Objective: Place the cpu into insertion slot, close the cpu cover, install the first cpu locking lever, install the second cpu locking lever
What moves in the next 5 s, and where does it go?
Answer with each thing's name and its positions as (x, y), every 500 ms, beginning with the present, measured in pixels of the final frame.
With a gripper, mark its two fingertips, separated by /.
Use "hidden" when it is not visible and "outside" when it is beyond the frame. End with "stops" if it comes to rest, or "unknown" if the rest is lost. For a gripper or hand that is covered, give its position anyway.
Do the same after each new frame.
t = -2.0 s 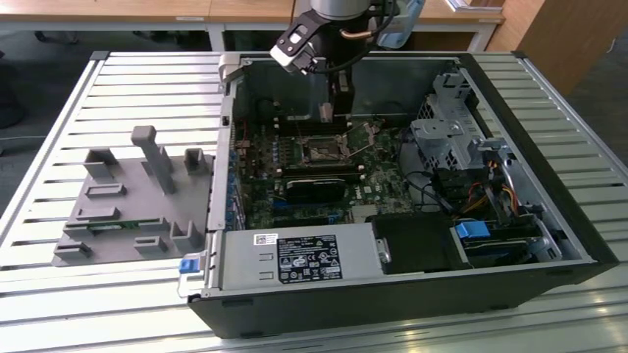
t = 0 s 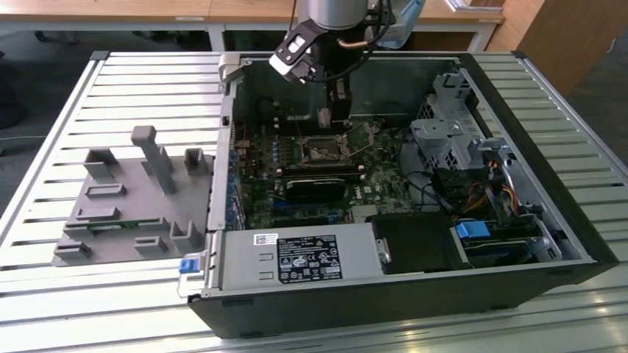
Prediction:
cpu chip: (331, 126) (330, 127) (329, 127) (329, 128) (328, 130) (327, 131) (327, 132) stops
black robot gripper: (325, 126)/(338, 126) (324, 127)/(337, 127) (323, 127)/(336, 127) (322, 128)/(335, 128) (321, 130)/(334, 130) (320, 131)/(333, 131) (320, 132)/(333, 132) (320, 133)/(333, 133) stops

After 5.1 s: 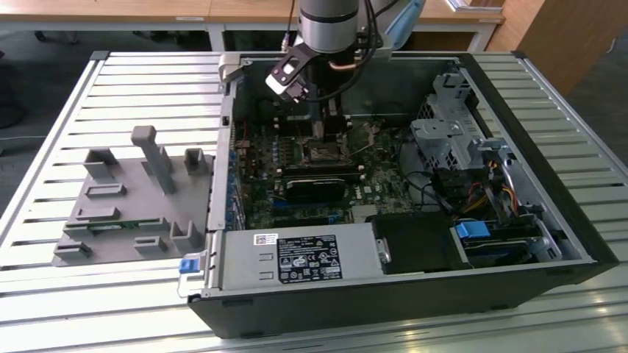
black robot gripper: (318, 137)/(331, 137) (318, 138)/(331, 138) (317, 139)/(330, 140) (317, 140)/(330, 141) (317, 142)/(329, 143) (317, 144)/(329, 145) (316, 145)/(329, 146) stops

